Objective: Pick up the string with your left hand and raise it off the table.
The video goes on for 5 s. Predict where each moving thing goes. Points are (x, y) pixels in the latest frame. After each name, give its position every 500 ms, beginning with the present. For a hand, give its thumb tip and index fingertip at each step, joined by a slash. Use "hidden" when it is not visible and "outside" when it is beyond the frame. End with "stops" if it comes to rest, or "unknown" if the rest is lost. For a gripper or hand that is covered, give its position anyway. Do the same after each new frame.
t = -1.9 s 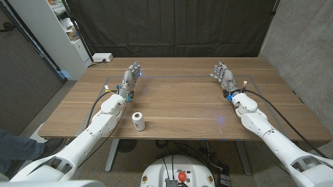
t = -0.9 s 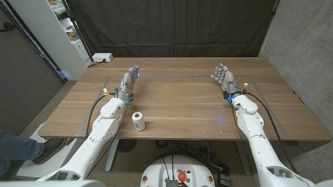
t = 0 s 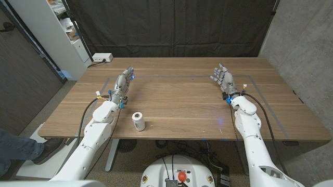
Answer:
left robot hand: (130, 67)/(132, 68) (128, 69)/(130, 70) (127, 70)/(128, 70) (126, 72)/(126, 71) (125, 74)/(125, 72) (125, 76)/(125, 74) (125, 78)/(125, 76) (124, 79)/(125, 76) (125, 81)/(125, 77) (125, 83)/(125, 79) (123, 85)/(125, 80)

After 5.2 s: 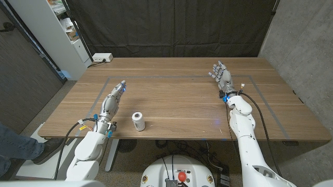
left robot hand: (123, 86)/(124, 81) (122, 88)/(124, 82) (121, 90)/(123, 83) (120, 92)/(122, 85) (120, 95)/(121, 87) (120, 99)/(119, 90) (121, 102)/(117, 92) (123, 104)/(117, 93) (128, 106)/(121, 94) (133, 108)/(124, 95) (138, 110)/(128, 97)

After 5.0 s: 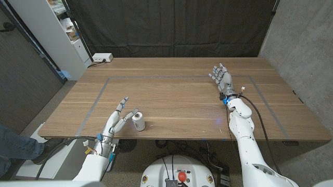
left robot hand: (138, 110)/(128, 97) (140, 111)/(130, 99) (142, 112)/(130, 100) (143, 113)/(132, 101) (146, 114)/(134, 101) (147, 115)/(135, 102) (148, 116)/(136, 103) (148, 116)/(136, 104) (148, 115)/(137, 104) (149, 115)/(139, 104) (148, 114)/(143, 105)

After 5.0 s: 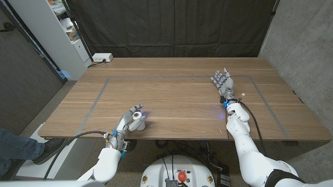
white spool of string: (138, 122) (138, 121) (138, 120) (138, 119) (138, 118) (138, 118) (137, 115) (136, 113) (136, 110) (135, 107) (135, 103)
left robot hand: (148, 114)/(143, 105) (147, 114)/(145, 107) (147, 115)/(148, 107) (147, 115)/(149, 109) (147, 115)/(149, 109) (147, 115)/(149, 109) (145, 113)/(148, 107) (144, 110)/(146, 104) (143, 108)/(146, 101) (143, 105)/(145, 98) (143, 102)/(145, 95)

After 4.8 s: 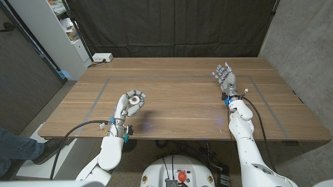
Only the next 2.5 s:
white spool of string: (135, 104) (135, 101) (135, 98) (135, 95) (135, 94) (135, 92)
left robot hand: (143, 103)/(145, 97) (143, 100)/(145, 94) (143, 96)/(146, 90) (144, 93)/(146, 87) (144, 92)/(146, 86) (144, 90)/(146, 85)

